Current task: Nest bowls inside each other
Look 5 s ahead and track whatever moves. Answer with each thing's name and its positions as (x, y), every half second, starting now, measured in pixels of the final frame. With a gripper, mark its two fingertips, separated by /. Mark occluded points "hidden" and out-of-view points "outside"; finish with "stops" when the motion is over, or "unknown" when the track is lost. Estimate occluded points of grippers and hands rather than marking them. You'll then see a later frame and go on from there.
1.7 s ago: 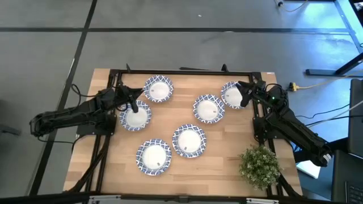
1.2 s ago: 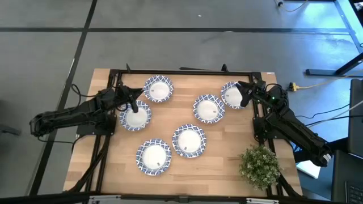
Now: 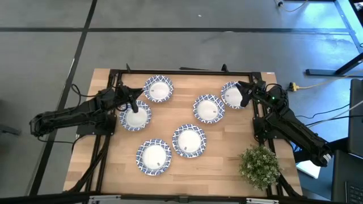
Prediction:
robot's right gripper: (236, 84)/(239, 82) (236, 84)/(239, 82) (236, 84)/(239, 82) (236, 89)/(238, 86) (245, 77)/(248, 74) (246, 83)/(249, 80) (250, 87)/(253, 85) (248, 92)/(251, 90) (248, 93)/(252, 92) stops

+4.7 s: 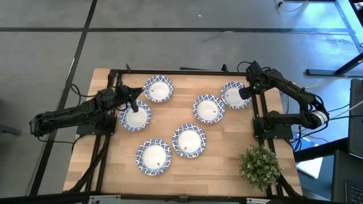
blue patterned paper bowl: (236, 95) (236, 95) (236, 95) (237, 95) (237, 95) (237, 95) (239, 97) (241, 100) stops
robot's right gripper: (250, 94)/(254, 92) (249, 94)/(253, 93) (249, 96)/(252, 95) (249, 98)/(253, 97) (249, 98)/(253, 97) (249, 98)/(253, 97) (249, 100)/(252, 98) (251, 99)/(251, 99) (250, 99)/(251, 99) (249, 101)/(250, 100) (247, 102)/(253, 100)

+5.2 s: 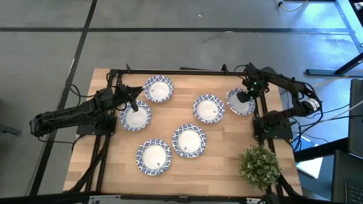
blue patterned paper bowl: (241, 101) (241, 102) (240, 103) (240, 103) (240, 103) (241, 103) (241, 101) (241, 99) (235, 95) (225, 100) (215, 105)
robot's right gripper: (246, 101)/(253, 99) (248, 98)/(256, 95) (248, 99)/(255, 96) (248, 100)/(256, 97) (248, 101)/(255, 98) (251, 100)/(252, 100) (252, 100)/(252, 100) (253, 94)/(254, 94) (247, 92)/(248, 91) (231, 93)/(231, 93) (222, 99)/(222, 99)

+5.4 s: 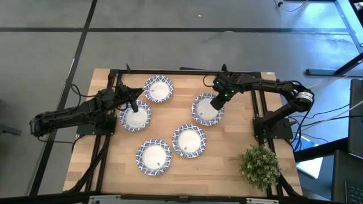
robot's left gripper: (143, 89)/(144, 90) (143, 89)/(144, 90) (143, 89)/(144, 90) (144, 90)/(145, 92) (144, 91)/(145, 92) (145, 92)/(146, 94) (145, 93)/(146, 94) (145, 98)/(145, 99) stops
robot's right gripper: (218, 102)/(218, 102) (216, 103)/(218, 100) (203, 93)/(205, 90) (201, 96)/(203, 93) (199, 116)/(199, 112) (202, 139)/(202, 135) (199, 149)/(198, 144) (196, 159)/(196, 154) (197, 160)/(196, 155) (196, 157)/(195, 152) (196, 157)/(196, 152)

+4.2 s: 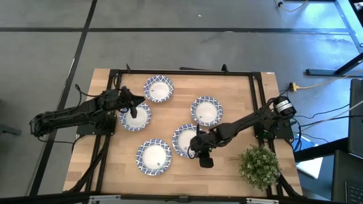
robot's right gripper: (196, 158)/(196, 153) (196, 157)/(195, 152) (197, 157)/(197, 153) (197, 158)/(197, 154) (195, 160)/(195, 155) (195, 162)/(194, 153) (197, 162)/(196, 153) (198, 161)/(197, 152) (197, 158)/(197, 154) (197, 157)/(197, 154) (191, 147)/(191, 144)

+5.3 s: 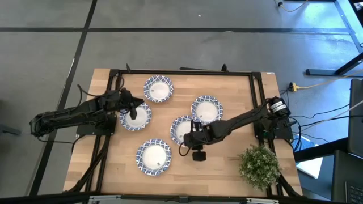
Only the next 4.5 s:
blue patterned paper bowl: (187, 131) (187, 131) (188, 129) (186, 128) (185, 130) (185, 130) (185, 129) (184, 128) (182, 128) (176, 127)
robot's right gripper: (190, 145)/(190, 142) (190, 149)/(190, 146) (191, 152)/(191, 145) (191, 152)/(190, 145) (188, 149)/(187, 141) (190, 149)/(189, 141) (190, 146)/(189, 141) (189, 143)/(189, 142) (189, 142)/(189, 142) (181, 142)/(181, 142)

